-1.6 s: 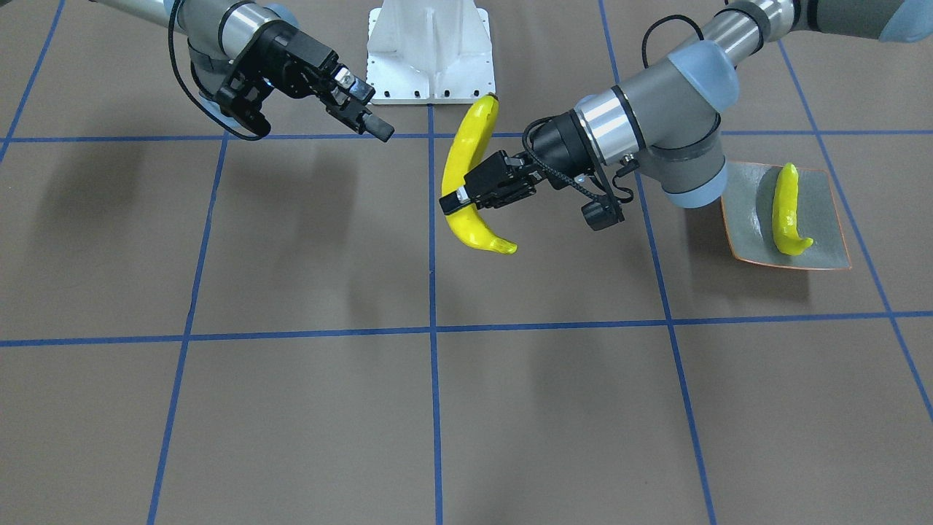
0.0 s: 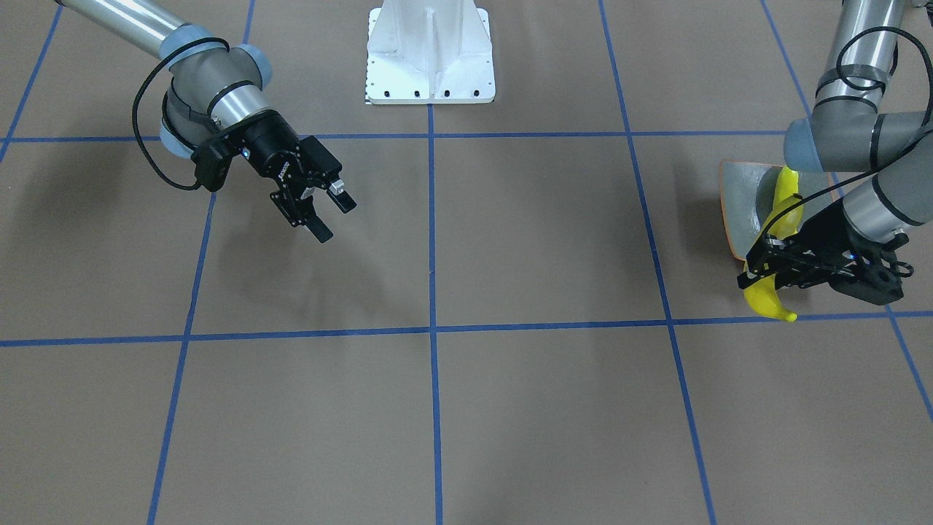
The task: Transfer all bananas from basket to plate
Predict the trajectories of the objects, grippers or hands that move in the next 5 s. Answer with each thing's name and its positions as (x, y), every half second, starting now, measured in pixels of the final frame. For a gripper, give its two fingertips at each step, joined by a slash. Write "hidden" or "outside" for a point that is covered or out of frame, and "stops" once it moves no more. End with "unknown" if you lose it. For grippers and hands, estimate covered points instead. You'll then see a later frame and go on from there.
yellow banana: (768, 257) (781, 239) (794, 221) (803, 204) (795, 195) (787, 186) (778, 186) (770, 188) (766, 189) (766, 193) (767, 200)
robot's left gripper: (757, 290)/(737, 284) (799, 314)/(774, 307) (822, 287)/(795, 281) (800, 231)/(776, 226) (792, 206)/(770, 204) (785, 208)/(763, 206) (771, 210)/(749, 208) (766, 213)/(744, 210) (765, 216)/(744, 213) (775, 218)/(734, 212) (766, 212)/(716, 202)

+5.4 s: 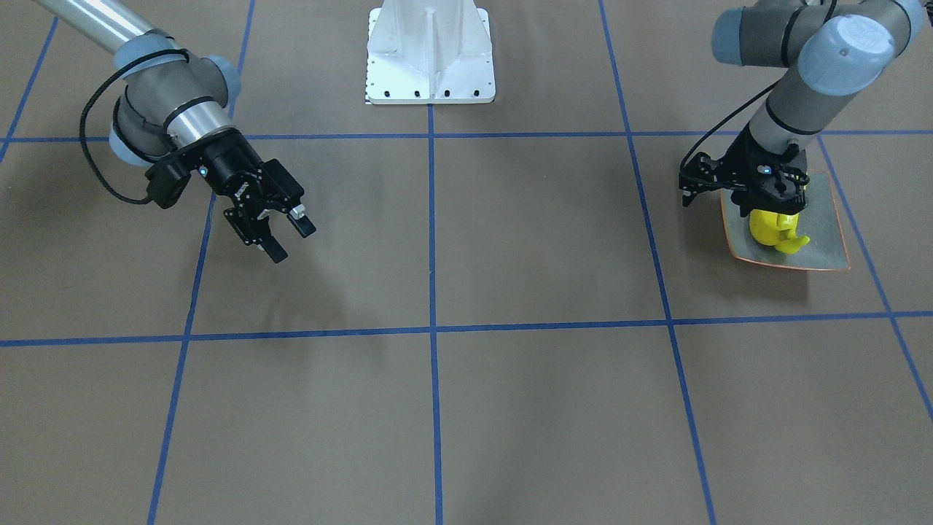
robot's left gripper: (739, 214)/(686, 203) (727, 219)/(673, 210) (727, 221)/(673, 212) (726, 221)/(673, 213) (723, 221)/(670, 213) stops
robot's right gripper: (309, 237)/(283, 261) (169, 284)/(138, 304) outside outside outside outside outside outside outside outside outside

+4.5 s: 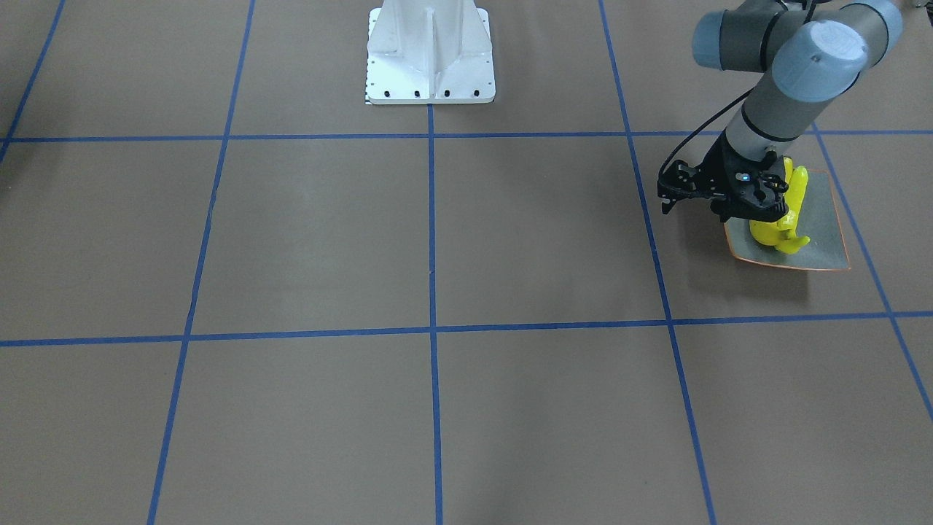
yellow banana: hidden hidden hidden hidden hidden hidden hidden hidden (204, 276) (258, 256) (327, 231)
robot's left gripper: (717, 219)/(665, 210) (717, 218)/(664, 211) (715, 218)/(663, 210) (715, 217)/(662, 209) (712, 218)/(660, 211) (700, 227)/(647, 219) (667, 250)/(613, 244) (612, 265)/(558, 256) (550, 268)/(497, 256) (473, 234)/(420, 210) (424, 194)/(376, 154)
robot's right gripper: outside outside outside outside outside outside outside (18, 286)/(0, 287) (183, 302)/(162, 301) (286, 290)/(265, 288) (338, 256)/(320, 256)

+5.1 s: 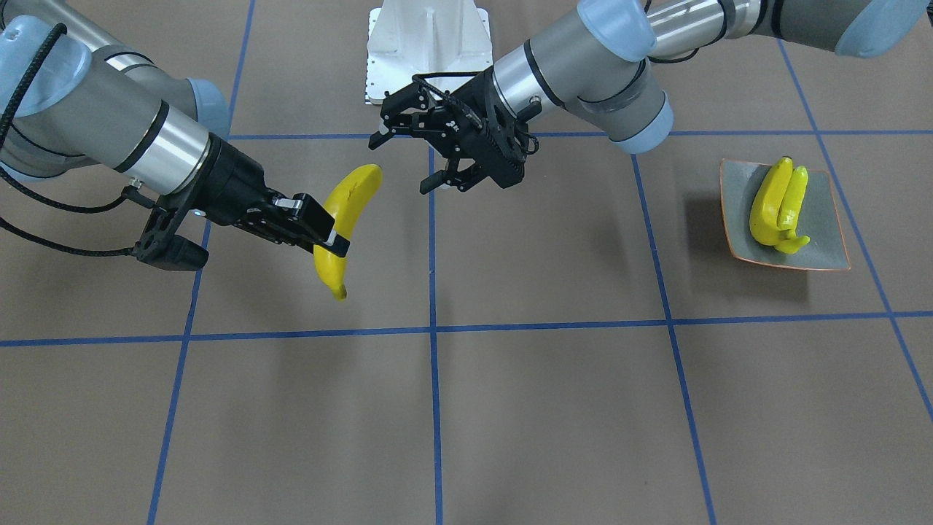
yellow banana: (340, 226) (354, 205) (367, 185) (377, 173) (381, 173) (405, 187) (442, 205) (580, 245) (679, 263) (756, 267) (833, 272)
robot's left gripper: (418, 188)/(372, 146) (406, 173)/(363, 127) (397, 163)/(355, 116) (393, 164)/(352, 119) (384, 162)/(351, 126) (375, 157)/(357, 138) (433, 192)/(414, 176) (575, 235)/(557, 221) (668, 257)/(651, 245) (733, 287)/(712, 276) (833, 285)/(807, 277)
robot's right gripper: (346, 248)/(328, 249) (366, 217)/(348, 221) (376, 203)/(359, 208) (385, 189)/(367, 196) (390, 180)/(372, 188) (390, 171)/(355, 188) (334, 175)/(296, 193) (264, 216)/(229, 230) (251, 242)/(215, 252) (251, 254)/(214, 263) (267, 259)/(230, 268)

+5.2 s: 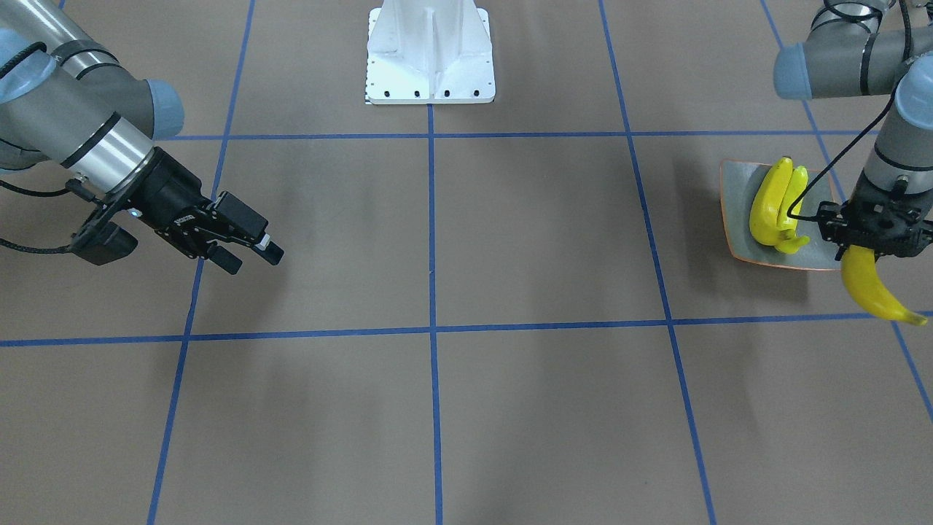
yellow banana: (869, 274) (862, 252) (854, 230) (837, 226) (820, 223) stops
robot's left gripper: (865, 266)/(838, 259) (884, 241)/(857, 236) (860, 219)/(836, 214) (853, 207)/(830, 201) (849, 208)/(821, 201) (855, 213)/(800, 198) (824, 208)/(767, 190) (767, 202)/(708, 184) (741, 208)/(682, 192) stops
robot's right gripper: (279, 259)/(241, 269) (294, 256)/(255, 266) (299, 255)/(260, 265) (301, 253)/(262, 264) (302, 246)/(264, 257) (303, 239)/(266, 251) (268, 242)/(232, 252) (126, 253)/(88, 259) outside outside outside

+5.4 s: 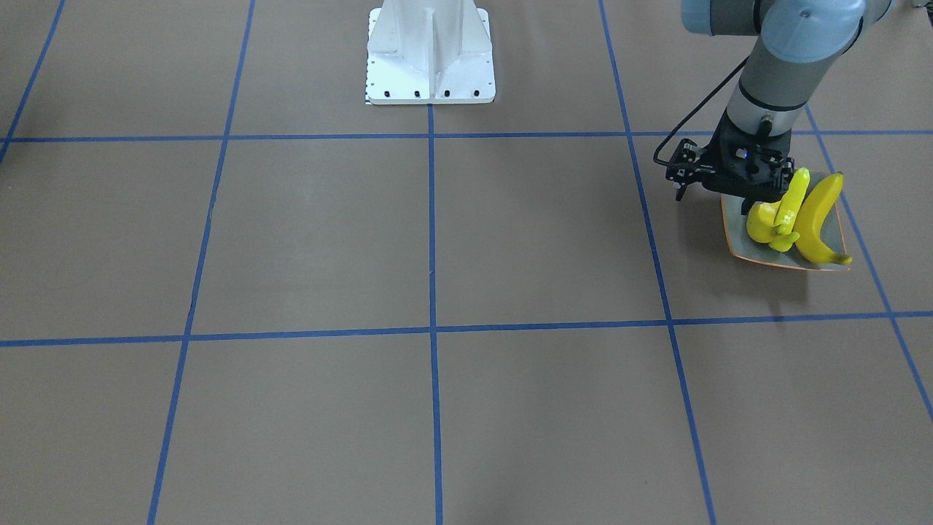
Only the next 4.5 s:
robot's left gripper: (739, 211)/(680, 198) (739, 211)/(680, 198) (739, 212)/(680, 199) (739, 212)/(679, 199) (739, 213)/(679, 199) (737, 213)/(678, 200) (733, 213)/(674, 199) (704, 226)/(643, 214) (646, 251)/(587, 238) (633, 255)/(576, 242)

